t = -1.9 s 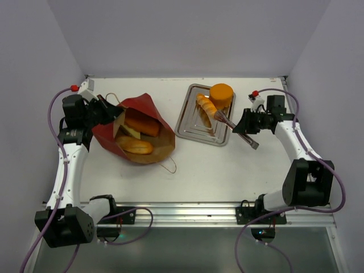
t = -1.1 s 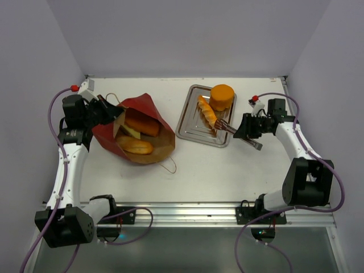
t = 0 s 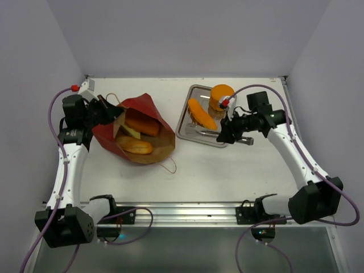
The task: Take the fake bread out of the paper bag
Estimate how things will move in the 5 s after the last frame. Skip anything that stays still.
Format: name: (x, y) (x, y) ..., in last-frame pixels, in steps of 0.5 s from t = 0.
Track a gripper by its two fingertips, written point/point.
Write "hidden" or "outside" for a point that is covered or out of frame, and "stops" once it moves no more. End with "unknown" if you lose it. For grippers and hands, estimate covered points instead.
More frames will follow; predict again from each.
metal tongs: (220, 135) (190, 157) (165, 147) (155, 146) (157, 148) (158, 148) (168, 143) (189, 143) (209, 141) (223, 134) (230, 121)
golden baguette roll: (135, 146) (135, 146) (135, 148) (135, 148) (135, 149) (135, 148) (136, 144) (148, 139) (159, 134) (176, 116) (192, 100)
robot's left gripper: (123, 110)/(123, 110) (123, 111)/(123, 111) (123, 112)/(123, 112) (124, 112)/(124, 112) (124, 113)/(124, 113) (124, 113)/(124, 113) (124, 112)/(124, 112) (121, 109)/(121, 109) (118, 106)/(118, 106) stops
robot's right gripper: (217, 140)/(220, 135) (191, 161)/(190, 153) (168, 147)/(169, 139) (165, 152)/(166, 144) (166, 152)/(167, 145) (167, 151)/(167, 148) (170, 146)/(171, 143) (189, 147)/(190, 144) (209, 145)/(209, 142) (224, 136)/(226, 132) (228, 123)/(230, 121)

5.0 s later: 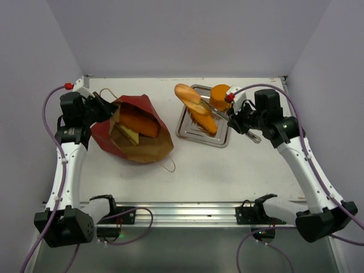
metal tongs: (230, 121) (224, 119) (226, 118) (226, 118) (227, 118) (227, 116) (226, 113) (195, 140) (160, 150) (151, 145) (146, 144)
golden baguette roll: (192, 100) (196, 103) (203, 101) (204, 102) (205, 105) (207, 107) stops
robot's left gripper: (117, 106)/(117, 106) (119, 111)/(119, 111) stops
robot's right gripper: (228, 123)/(230, 121) (220, 121)/(222, 120) (224, 117)/(226, 117) (224, 120)/(226, 119) (223, 120)/(228, 118) (224, 118)/(230, 115) (222, 117)/(227, 113) (190, 148)/(190, 140) (167, 148)/(168, 141) (160, 143)/(162, 136) (155, 143)/(157, 136)

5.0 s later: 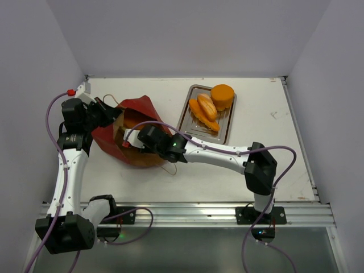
metal tongs: (146, 144) (142, 145) (144, 144) (145, 143) (146, 141) (153, 138) (159, 140) (156, 141) (151, 141) (147, 142) (144, 143)
robot's right gripper: (155, 143)/(157, 136) (155, 145)/(157, 137) (156, 143)/(158, 134) (157, 142)/(160, 134) (158, 143)/(159, 139) (161, 139)/(162, 136) (163, 142)/(164, 139) (164, 143)/(165, 137) (161, 144)/(163, 136) (154, 143)/(156, 134) (154, 142)/(157, 133)

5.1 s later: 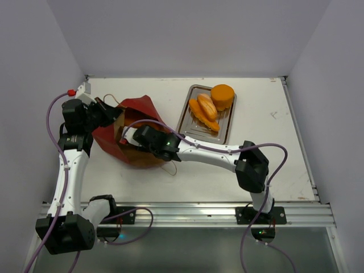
metal tongs: (143, 143) (141, 146) (144, 145) (150, 146) (164, 149) (179, 153) (192, 152) (205, 146) (221, 134) (214, 134) (212, 136)
large flat orange loaf: (140, 126) (140, 127) (140, 128) (139, 133) (138, 137) (142, 142) (150, 141) (160, 132) (186, 112) (194, 119) (196, 124)
yellow sandwich wedge: (129, 135) (127, 133) (128, 131) (129, 128) (129, 126) (129, 128) (128, 129) (127, 130) (127, 131) (128, 134) (128, 135)
robot's right gripper: (154, 143)/(156, 134) (155, 142)/(157, 138) (157, 142)/(157, 141) (158, 142)/(159, 142) (168, 149)/(169, 149) (180, 153)/(180, 152) (187, 152)/(187, 151) (202, 148)/(202, 147) (222, 133)/(222, 132) (221, 138)/(221, 137) (219, 139)/(220, 138)

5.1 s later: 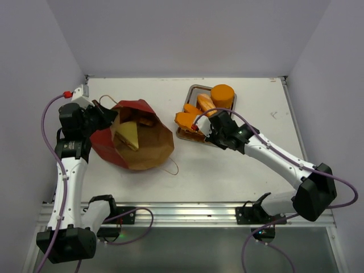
metal tongs: (212, 136) (210, 135) (211, 135) (213, 135) (195, 137) (158, 137) (147, 137) (141, 136) (140, 136) (140, 135) (140, 132)
robot's right gripper: (219, 140)/(220, 139) (217, 143)/(219, 138) (215, 143)/(217, 138) (214, 136)/(216, 130) (189, 155)/(189, 149) (166, 138)/(167, 133) (162, 134)/(164, 127) (159, 135)/(161, 127) (160, 135)/(162, 127) (160, 135)/(162, 126) (161, 133)/(163, 124)

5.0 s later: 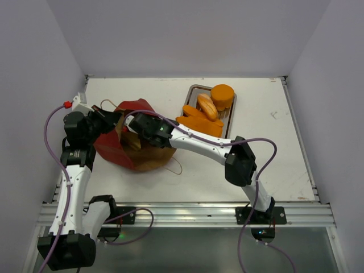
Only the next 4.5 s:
metal tongs: (140, 132) (139, 132) (147, 133) (158, 135) (183, 137) (213, 128) (231, 111) (232, 108) (228, 111) (227, 114)
brown-crusted bread slice: hidden hidden hidden hidden (145, 132) (168, 119) (204, 93) (217, 86) (222, 88) (222, 90)
robot's right gripper: (161, 133)/(163, 124) (159, 131)/(161, 126) (162, 132)/(163, 130) (170, 131)/(171, 129) (185, 142)/(185, 140) (221, 127)/(222, 125) (238, 111)/(239, 110) (239, 100)/(240, 98) (238, 104)/(239, 102) (236, 111)/(238, 107)

